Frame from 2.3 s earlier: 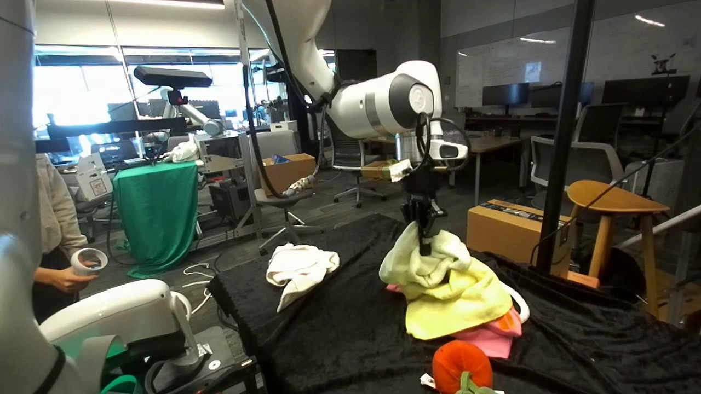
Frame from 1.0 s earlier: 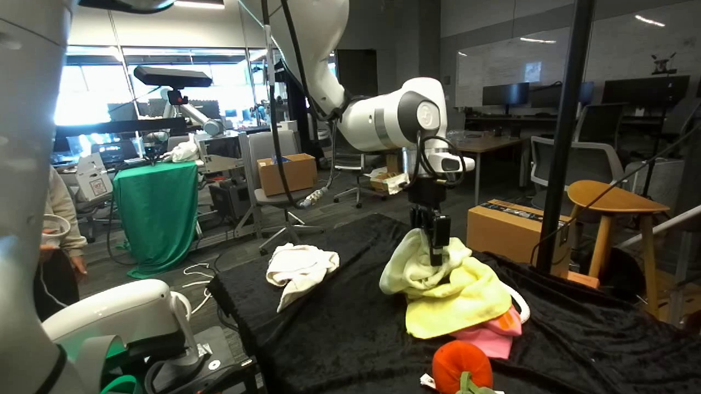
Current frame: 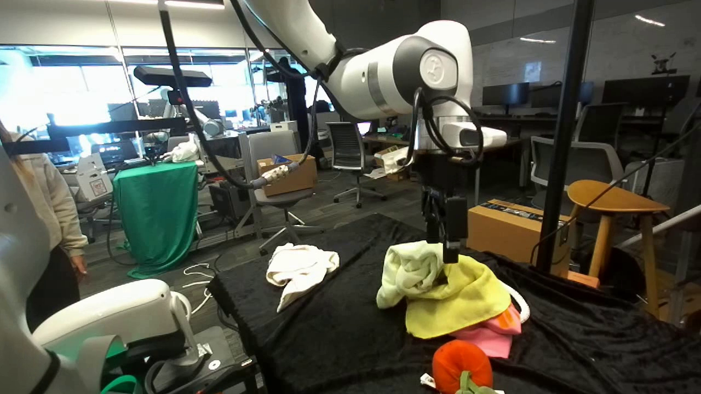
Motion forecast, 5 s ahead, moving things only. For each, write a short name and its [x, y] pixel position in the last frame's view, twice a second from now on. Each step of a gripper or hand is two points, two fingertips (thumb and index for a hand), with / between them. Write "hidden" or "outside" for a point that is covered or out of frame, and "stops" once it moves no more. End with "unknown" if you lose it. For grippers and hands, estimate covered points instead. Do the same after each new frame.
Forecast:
orange plush toy with green leaves: [464, 377] [464, 377] [464, 377] [466, 377] [477, 379] [490, 381] [488, 378] [475, 365] [443, 326] [427, 312] [423, 315]
white VR controller: hidden hidden hidden hidden hidden hidden hidden hidden [48, 252] [50, 258] [54, 270]
human hand on the left: outside outside outside outside outside outside outside outside [48, 255]/[56, 266] [50, 261]/[59, 273] [52, 272]/[64, 284]
gripper: [452, 262]/[434, 244] [446, 317]/[432, 291] [438, 364]/[427, 329] [440, 377]/[430, 340] [474, 390]/[461, 350] outside/[473, 368] [482, 387]/[479, 377] [463, 373]/[460, 365] [424, 320]/[421, 314] [406, 287]/[403, 283] [400, 297]/[396, 292]

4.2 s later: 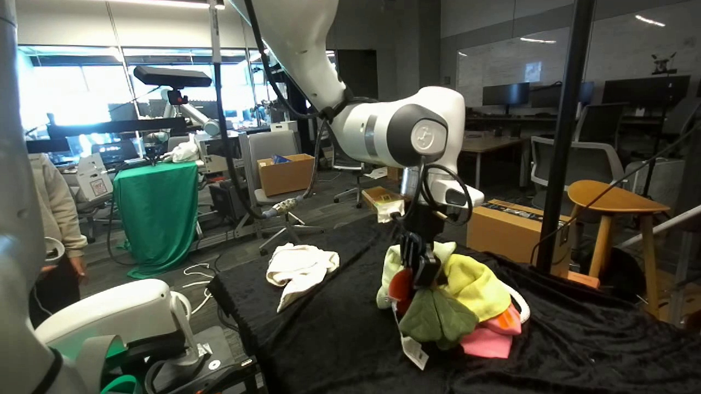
orange plush toy with green leaves: [429, 310] [426, 313] [422, 316] [419, 320] [423, 322] stops
white VR controller: [48, 252] [52, 263] [56, 274] [58, 284] [47, 267] [38, 244] [38, 227] [46, 220] [66, 216] [79, 216] [88, 214]
human hand on the left: [48, 255]/[56, 266] [51, 265]/[61, 277] [53, 276]/[66, 288] [55, 285]/[69, 298] [50, 276]/[60, 293] outside outside [50, 221]/[66, 229] [66, 221]/[89, 225] [76, 223]/[100, 225] [83, 222]/[107, 224]
gripper: [414, 301]/[411, 296] [404, 287]/[400, 283] [397, 305]/[394, 301] [399, 312]/[396, 308] [405, 314]/[395, 302] [409, 305]/[391, 286] [400, 278]/[380, 261] [374, 255]/[351, 238] [337, 247]/[310, 232] [324, 246]/[297, 237] [312, 251]/[287, 242]

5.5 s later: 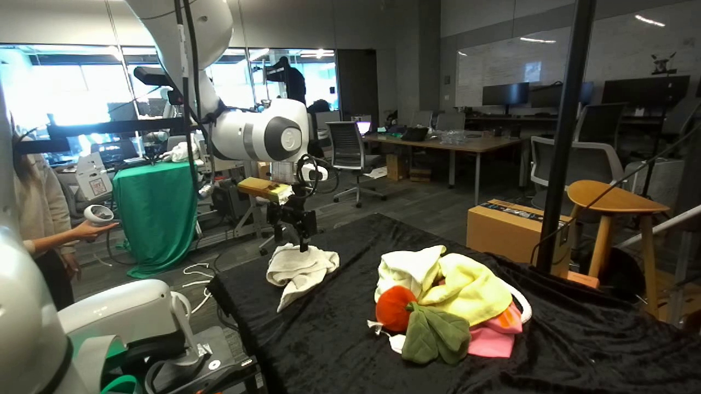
white towel: [300, 270] [300, 270] [300, 271] [301, 271] [302, 271] [303, 271] [308, 265] [331, 262] [378, 248] [406, 243] [413, 257]
white VR controller: [98, 217] [100, 219] [100, 224] [101, 229] [100, 227] [98, 212] [99, 211] [93, 214] [61, 214] [43, 211] hidden
human hand on the left: [93, 222]/[117, 224] [94, 223]/[118, 227] [95, 228]/[118, 233] [95, 233]/[115, 239] [93, 230]/[113, 236] [91, 217]/[111, 223] [92, 217]/[114, 221] [87, 219]/[109, 225] [57, 220]/[80, 226] [42, 216]/[59, 224] outside
human hand on the right: [67, 269]/[77, 277] [65, 269]/[76, 277] [65, 269]/[76, 277] [65, 269]/[77, 276] [66, 269]/[79, 277] [72, 270]/[82, 278] [76, 270]/[87, 279] [77, 270]/[86, 277] [75, 284]/[84, 292] stops
gripper: [304, 249]/[280, 241] [295, 253]/[272, 244] [294, 258]/[271, 249] [306, 264]/[283, 256] [308, 266]/[292, 260] [300, 262]/[295, 261] [302, 248]/[298, 247] [337, 235]/[333, 234] [394, 217]/[389, 215] [426, 208]/[420, 207] [430, 231]/[424, 229]

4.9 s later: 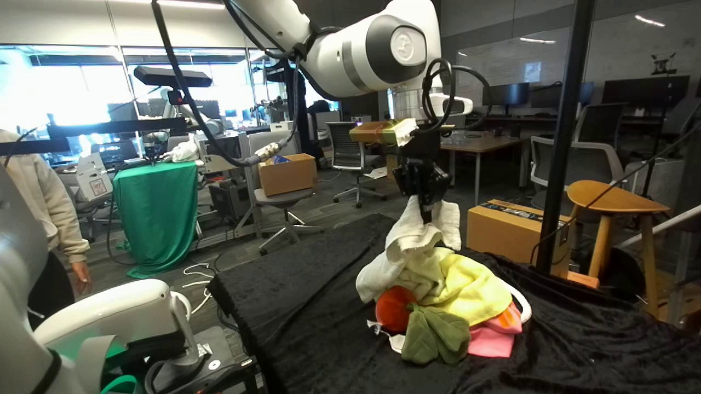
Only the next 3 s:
white towel: [410, 252] [421, 272] [431, 289] [431, 293] stops
gripper: [427, 222]/[421, 220] [439, 252]/[433, 251] [449, 260]/[429, 253] [465, 243]/[430, 234] [422, 209]/[378, 201] [379, 189]/[327, 179] [382, 162]/[329, 160]

